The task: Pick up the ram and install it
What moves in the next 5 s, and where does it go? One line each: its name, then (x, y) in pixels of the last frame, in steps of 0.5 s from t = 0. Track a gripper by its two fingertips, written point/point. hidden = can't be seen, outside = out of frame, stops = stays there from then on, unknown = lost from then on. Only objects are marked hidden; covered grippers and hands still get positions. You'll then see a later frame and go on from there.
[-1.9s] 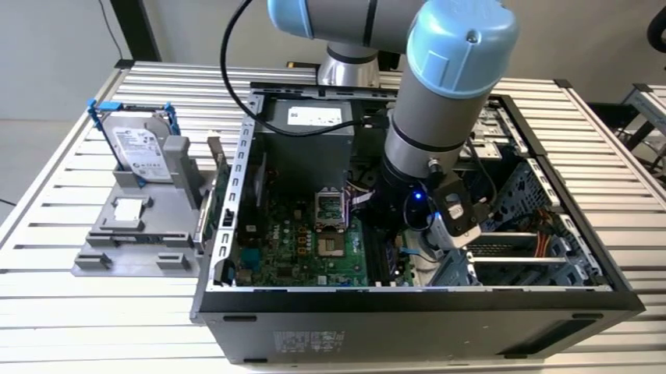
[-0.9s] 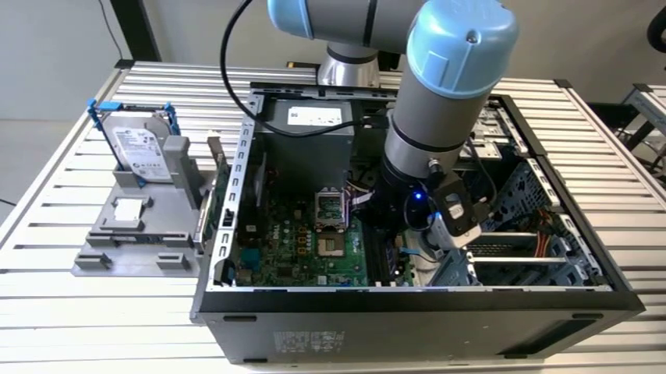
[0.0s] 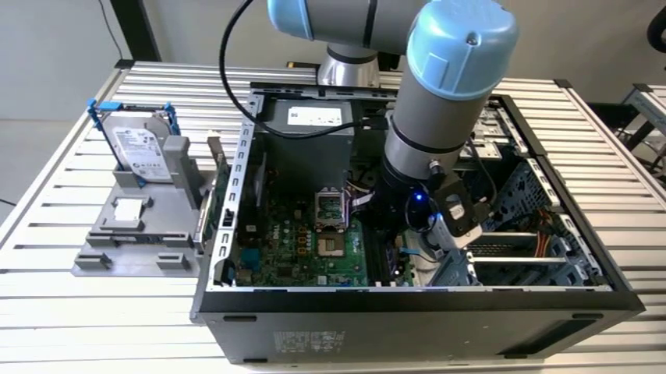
gripper: (388, 238)/(388, 238) (388, 240)/(388, 240) (387, 241)/(387, 241) (417, 237)/(360, 237) (420, 232)/(362, 232) (424, 223)/(364, 224) (392, 227)/(392, 227) stops

